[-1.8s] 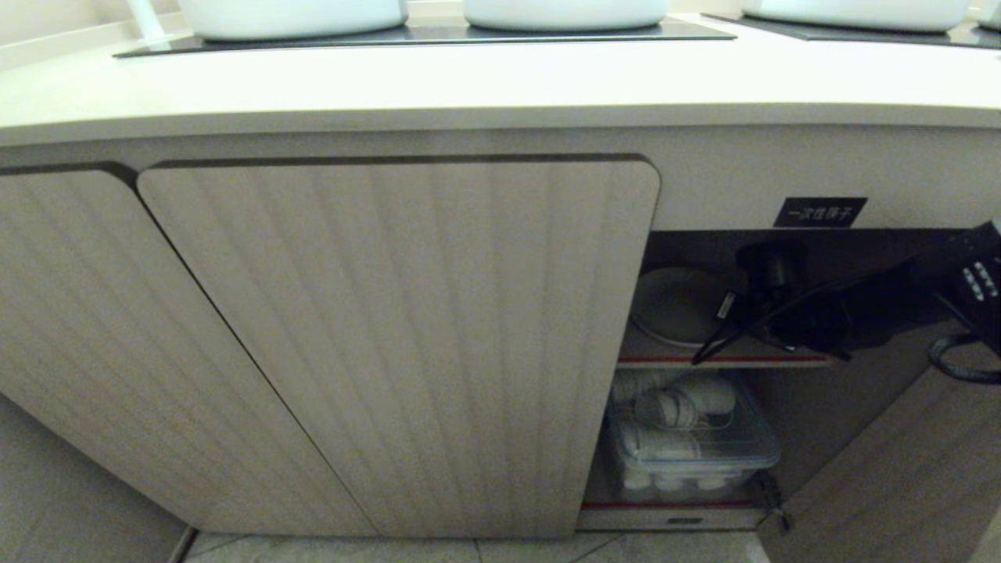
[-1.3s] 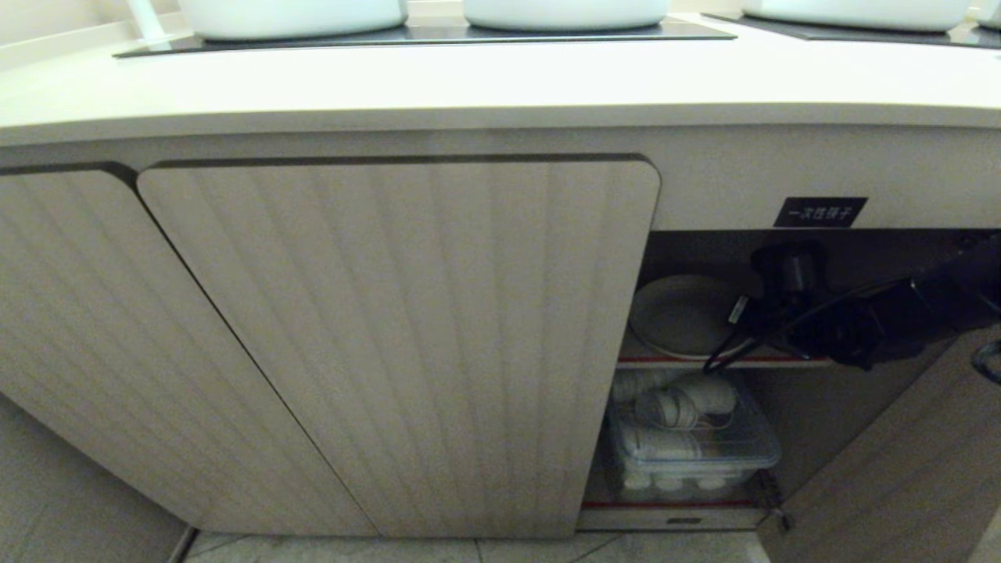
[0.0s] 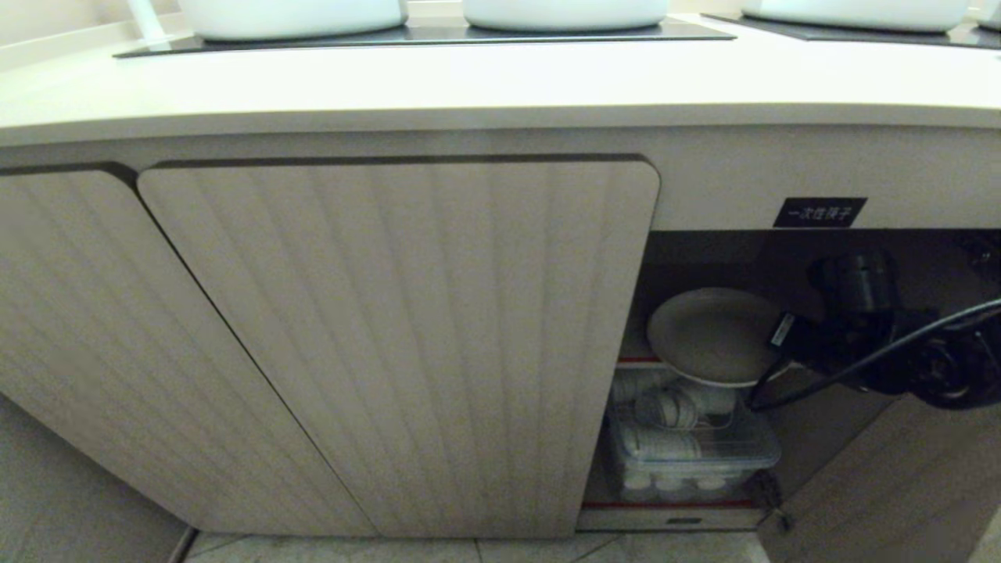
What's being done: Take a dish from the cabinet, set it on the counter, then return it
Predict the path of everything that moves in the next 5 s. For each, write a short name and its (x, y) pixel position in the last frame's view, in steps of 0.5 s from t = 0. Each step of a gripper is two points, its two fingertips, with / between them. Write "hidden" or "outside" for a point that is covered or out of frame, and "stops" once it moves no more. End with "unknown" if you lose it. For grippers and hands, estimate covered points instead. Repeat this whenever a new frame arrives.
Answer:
cream round plate: (720, 338) (734, 364) (738, 382) (747, 411) (763, 455) (768, 485) (771, 506) (771, 512) (771, 517) (772, 522) (774, 528)
robot's right gripper: (793, 347)/(798, 349) (814, 374)/(819, 376) (819, 381)/(824, 383) (830, 414)/(835, 416) (861, 465)/(867, 467) (861, 494)/(867, 496) (860, 508)/(866, 510) (860, 516)/(865, 517) (868, 522)/(873, 523) (867, 529)/(873, 530) (870, 538)/(875, 539)

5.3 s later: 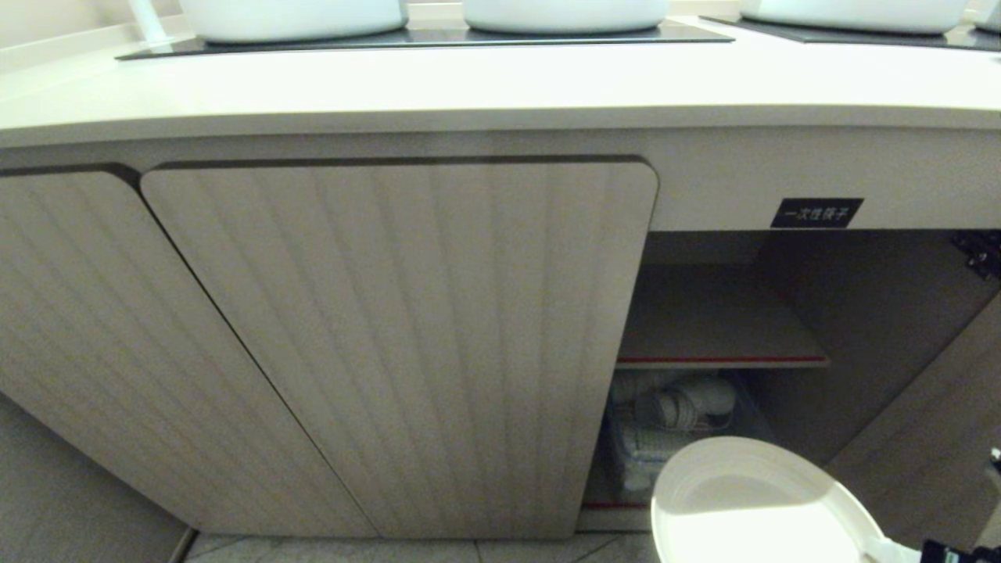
robot's right gripper: (874, 549)/(879, 551) outside stops

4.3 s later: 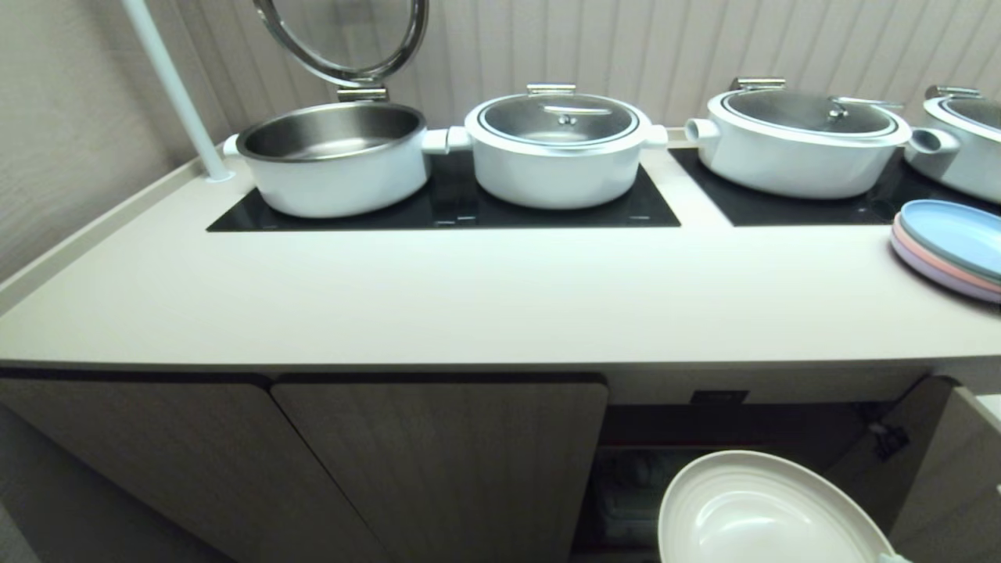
cream round plate: (785, 552) (784, 549) (783, 546) (782, 543) (780, 537) (774, 525) (764, 505) (753, 485) (737, 462) (732, 417) (718, 363)
robot's right gripper: outside outside outside (883, 556)/(888, 557) (883, 551)/(888, 553) (877, 542)/(882, 543) (865, 518)/(870, 519) (849, 489)/(854, 491) (825, 462)/(830, 463) (820, 420)/(825, 423) (800, 375)/(805, 377)

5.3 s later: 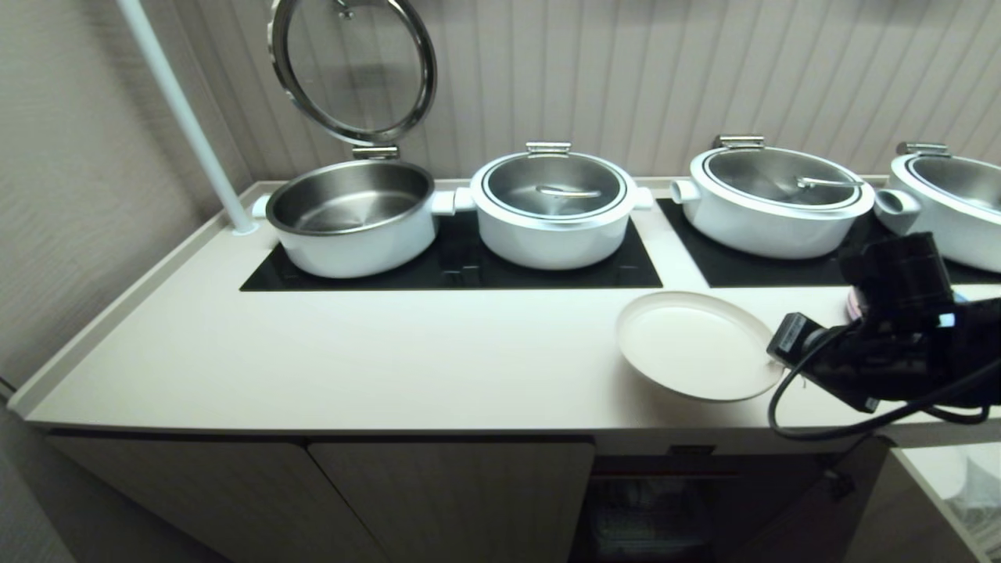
cream round plate: (701, 346) (678, 343) (662, 340) (657, 338) stops
robot's right gripper: (776, 361)/(780, 363) (741, 351)/(745, 354) (724, 356)/(727, 358) (721, 355)/(724, 357) (718, 351)/(722, 353) (718, 353)/(721, 356) (718, 355)/(721, 358) (717, 355)/(721, 358) (701, 345)/(733, 367) (691, 327)/(739, 360) (691, 313)/(750, 343)

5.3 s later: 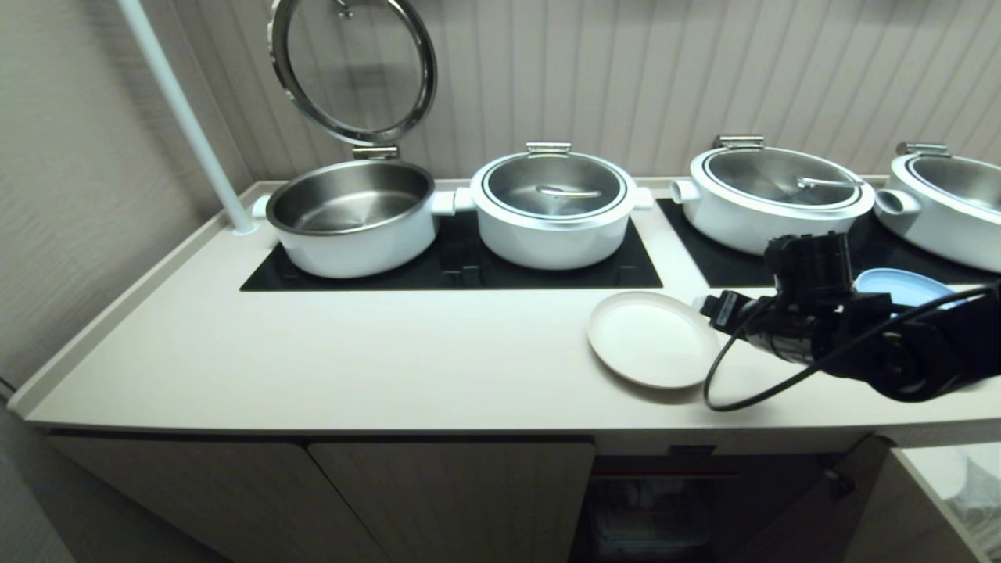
robot's right gripper: (696, 307)/(761, 331) (721, 309)/(754, 316) (751, 302)/(754, 302) (800, 280)/(804, 280) (885, 393)/(888, 393) (977, 528)/(982, 528) outside outside stops

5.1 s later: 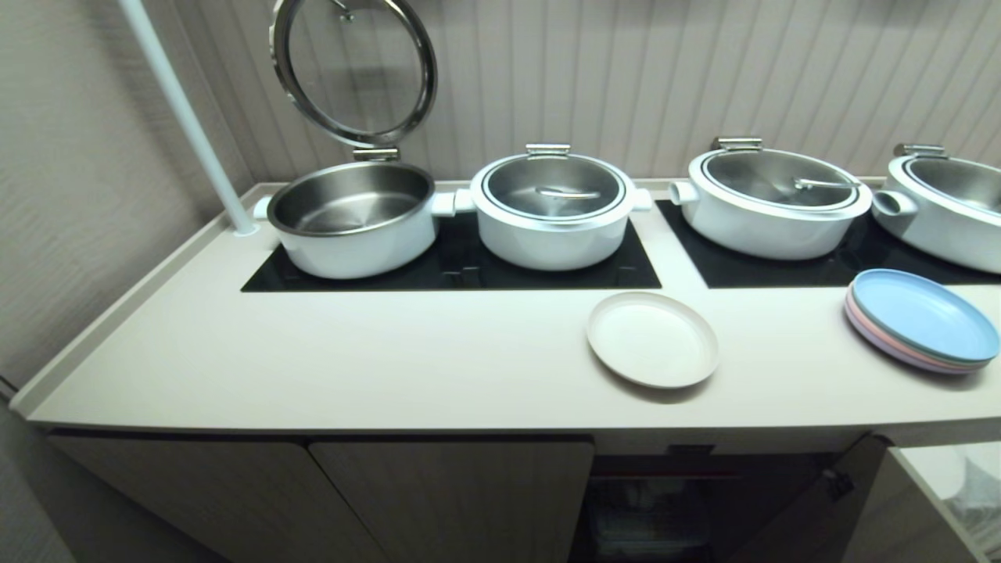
robot's right gripper: outside outside outside (917, 308)/(920, 308) (826, 278)/(829, 278) (766, 319)/(769, 319) (735, 332)/(737, 332) (711, 339)/(750, 339) (693, 338)/(748, 339) (679, 335)/(738, 338) (677, 340)/(739, 342)

